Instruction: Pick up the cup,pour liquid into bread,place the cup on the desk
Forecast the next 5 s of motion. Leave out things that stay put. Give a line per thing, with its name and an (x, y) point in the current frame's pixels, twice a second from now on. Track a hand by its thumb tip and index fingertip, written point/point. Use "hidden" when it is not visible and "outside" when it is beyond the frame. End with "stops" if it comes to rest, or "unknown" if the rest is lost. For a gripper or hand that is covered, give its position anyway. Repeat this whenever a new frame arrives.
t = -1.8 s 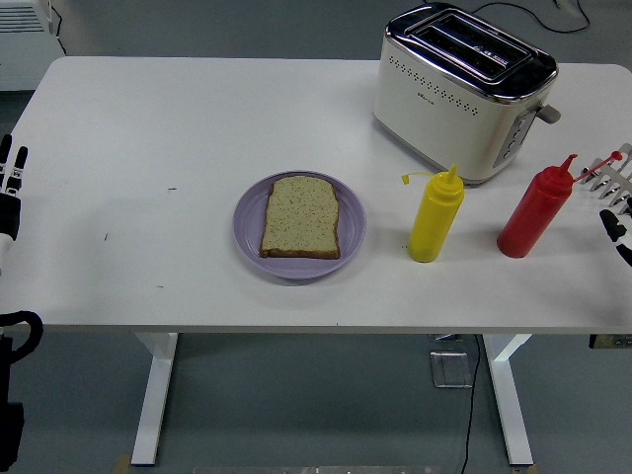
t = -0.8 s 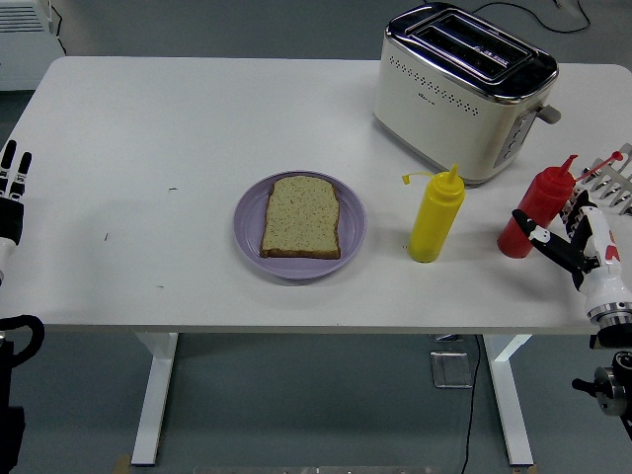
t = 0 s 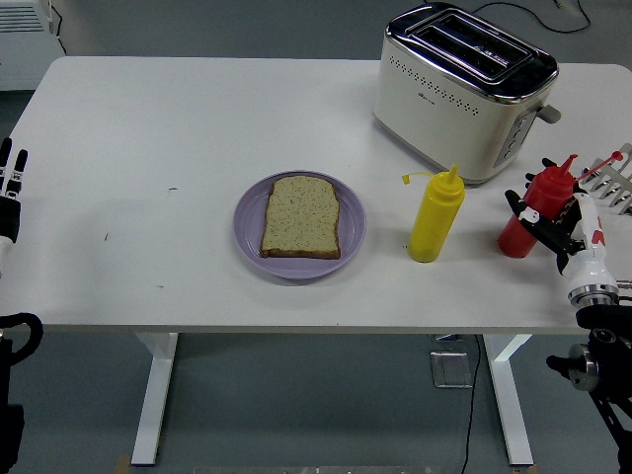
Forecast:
red squeeze bottle: (537, 209) (536, 209) (555, 207) (587, 138) (590, 47) (506, 14) (512, 26) (456, 63) (458, 51) (459, 44) hidden
left robot hand: (24, 152)/(8, 139) (23, 152)/(7, 139) (25, 152)/(9, 140) (25, 154)/(10, 142) (21, 156)/(5, 143) (16, 152)/(0, 140) (6, 152)/(0, 141) (12, 152)/(0, 141) stops
right robot hand: (509, 194)/(545, 161) (510, 189)/(528, 164) (532, 188)/(544, 163) (557, 122)/(564, 94) (546, 47)/(544, 13) (478, 61)/(434, 8) (489, 75)/(441, 14) (443, 105)/(402, 49) (441, 94)/(404, 35) (492, 53)/(468, 15) (594, 2)/(595, 0)

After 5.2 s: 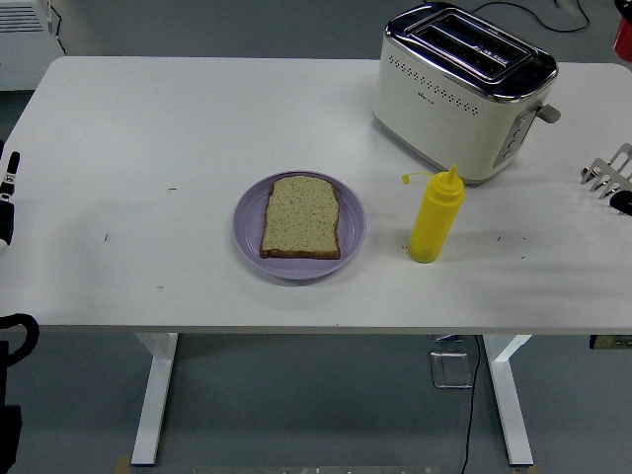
red squeeze bottle: (628, 32) (613, 134) (574, 177) (542, 187) (535, 194) (533, 199) (534, 204) (535, 208) (536, 210) (538, 211) (541, 212)
right robot hand: (618, 2)/(628, 0) (612, 91)/(625, 63) (548, 155)/(555, 132) (517, 168)/(522, 145) (512, 174)/(518, 153) (511, 180)/(515, 160) (511, 183)/(515, 167) (512, 187)/(528, 157) (510, 196)/(548, 162) (536, 207)/(584, 174) (583, 213)/(629, 185)

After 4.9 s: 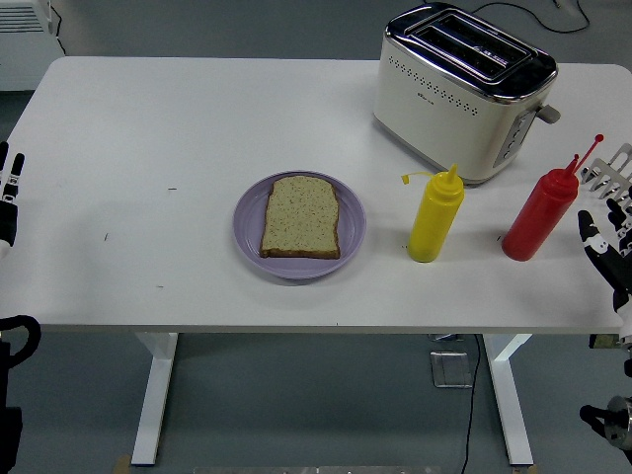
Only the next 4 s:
robot's right hand: (606, 199) outside outside outside outside outside outside outside outside

